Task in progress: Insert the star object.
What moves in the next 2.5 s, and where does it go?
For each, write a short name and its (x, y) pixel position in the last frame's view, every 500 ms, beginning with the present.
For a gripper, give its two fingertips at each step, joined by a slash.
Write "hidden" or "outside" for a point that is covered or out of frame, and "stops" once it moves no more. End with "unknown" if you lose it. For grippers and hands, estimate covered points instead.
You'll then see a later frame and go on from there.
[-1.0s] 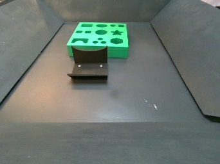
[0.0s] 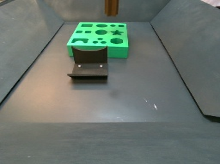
brown star peg: (112, 1) (115, 15) (118, 21) (119, 20) (118, 22) (120, 27)
robot gripper: outside (109, 12)/(123, 10) (112, 17)/(126, 15) (113, 17)/(126, 15) (112, 19)/(125, 17) (113, 25)/(126, 23)

